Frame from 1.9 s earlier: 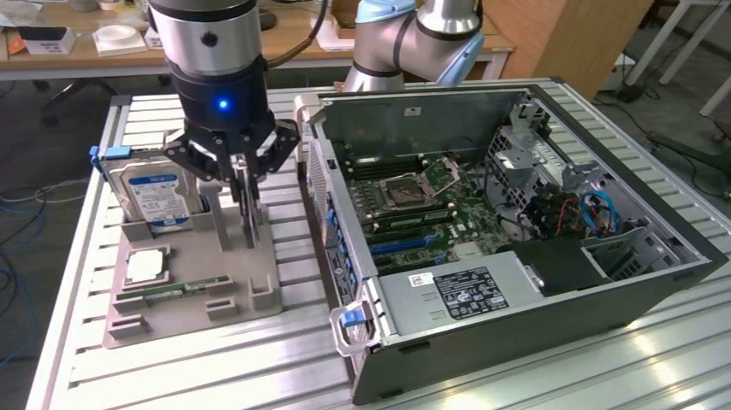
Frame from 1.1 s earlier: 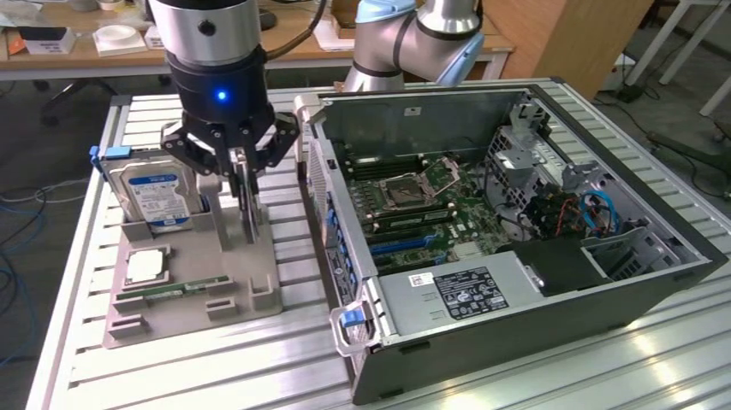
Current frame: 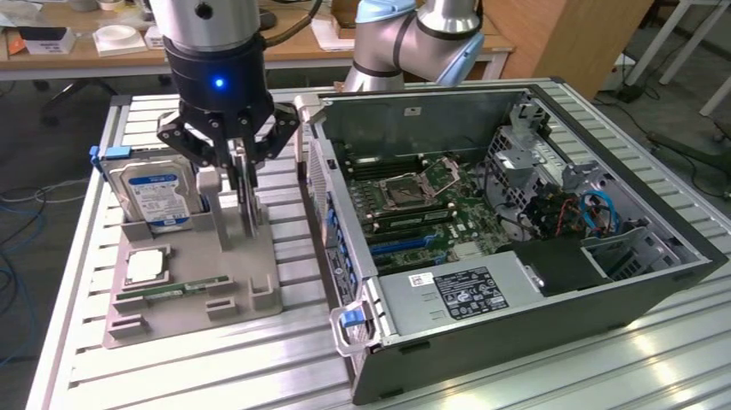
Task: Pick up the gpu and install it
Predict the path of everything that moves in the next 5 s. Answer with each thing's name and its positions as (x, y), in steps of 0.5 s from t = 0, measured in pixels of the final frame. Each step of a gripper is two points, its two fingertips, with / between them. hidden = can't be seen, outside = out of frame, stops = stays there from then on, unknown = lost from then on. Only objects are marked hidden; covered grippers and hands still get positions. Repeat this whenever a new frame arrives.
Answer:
graphics card: (244, 194) (244, 191) (243, 186) (243, 183) (242, 179) (241, 175) (241, 172) (241, 171) stops
gripper: (252, 187)/(237, 189) (251, 184)/(237, 186) (251, 180)/(236, 182) (250, 176)/(235, 178) (250, 173)/(235, 175) (249, 169)/(234, 171) stops

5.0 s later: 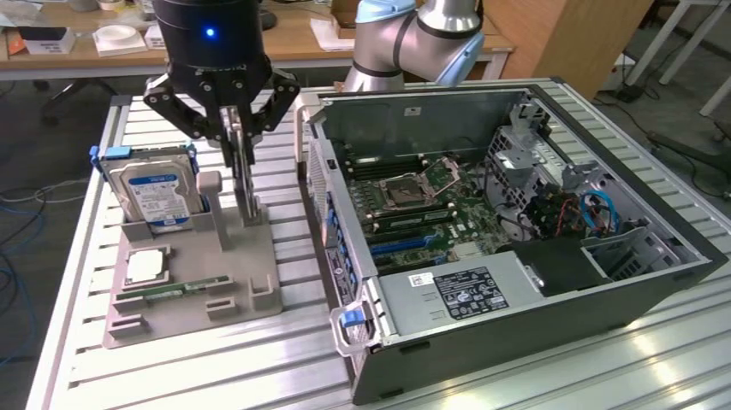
graphics card: (240, 166) (239, 163) (238, 160) (238, 156) (237, 153) (236, 150) (236, 146) (235, 142) (235, 140) (234, 136) (233, 130)
gripper: (248, 165)/(233, 167) (248, 163)/(232, 165) (248, 161)/(232, 163) (247, 158)/(232, 160) (247, 156)/(231, 157) (246, 151)/(230, 153) (246, 147)/(229, 148) (245, 145)/(229, 146) (245, 142)/(228, 144) (245, 140)/(228, 142) (244, 135)/(227, 137)

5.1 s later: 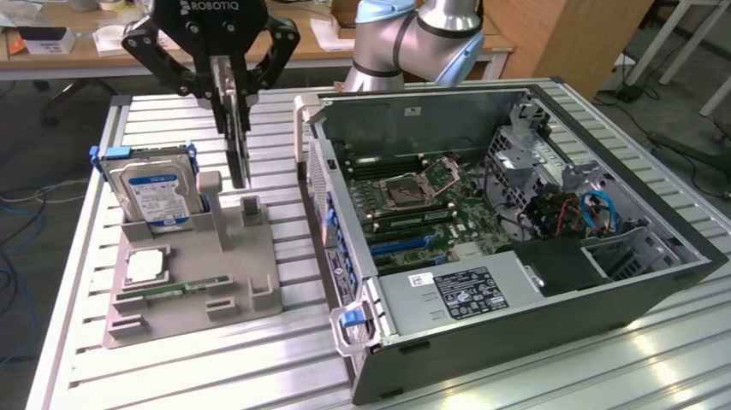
graphics card: (233, 129) (232, 123) (231, 117) (230, 112) (230, 106) (232, 103) (236, 100) (241, 98) (251, 98) (262, 97) (272, 97)
gripper: (244, 134)/(226, 136) (243, 128)/(225, 130) (242, 123)/(224, 125) (241, 117)/(223, 119) (240, 111)/(222, 113) (239, 106)/(221, 107) (239, 105)/(221, 107) (248, 104)/(230, 106) (264, 103)/(246, 105) (272, 103)/(255, 104) (279, 102)/(261, 104)

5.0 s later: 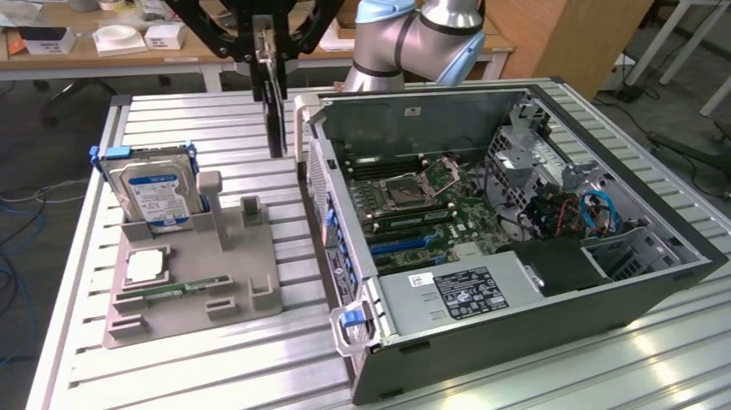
graphics card: (272, 97) (280, 97) (289, 97) (299, 97) (308, 97) (318, 98) (325, 98) (332, 98) (338, 99) (345, 99) (352, 99)
gripper: (279, 102)/(261, 104) (286, 102)/(269, 103) (294, 101)/(276, 103) (302, 101)/(285, 103) (311, 101)/(295, 103) (321, 101)/(304, 103) (328, 101)/(312, 103) (334, 102)/(318, 103) (341, 102)/(325, 103) (346, 102)/(331, 103) (353, 102)/(337, 103)

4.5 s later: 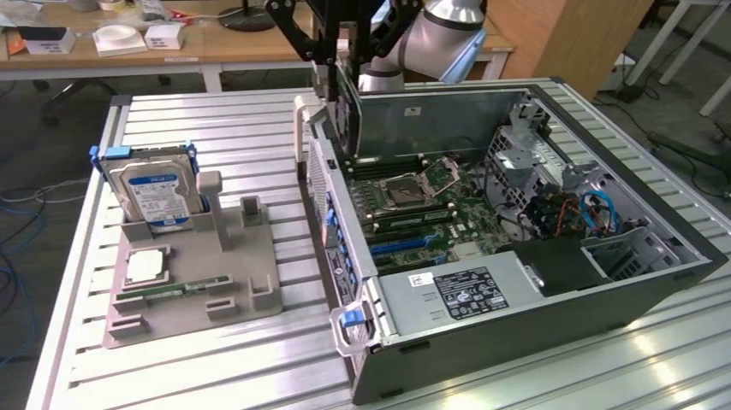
graphics card: (345, 99) (352, 99) (360, 99) (366, 99) (373, 99) (380, 99) (387, 99) (393, 99) (400, 99) (407, 99) (413, 99)
gripper: (346, 102)/(331, 103) (353, 102)/(337, 103) (361, 101)/(346, 103) (369, 101)/(354, 102) (375, 101)/(360, 102) (381, 101)/(366, 102) (388, 101)/(373, 102) (395, 100)/(380, 102) (401, 100)/(386, 101) (407, 100)/(392, 101) (412, 100)/(398, 101)

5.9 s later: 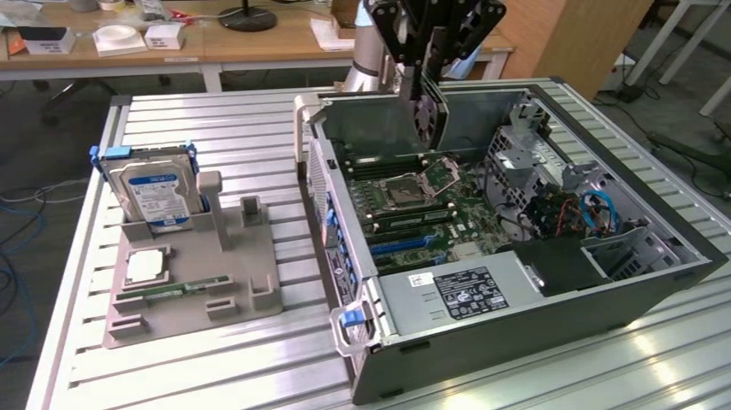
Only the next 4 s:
graphics card: (425, 99) (432, 99) (439, 99) (445, 99) (452, 99) (459, 99) (466, 99) (473, 99) (480, 99)
gripper: (424, 99)/(410, 101) (430, 99)/(416, 100) (436, 99)/(423, 100) (443, 99)/(429, 100) (449, 98)/(436, 99) (456, 98)/(443, 99) (464, 97)/(451, 99) (472, 97)/(459, 98) (479, 97)/(466, 98)

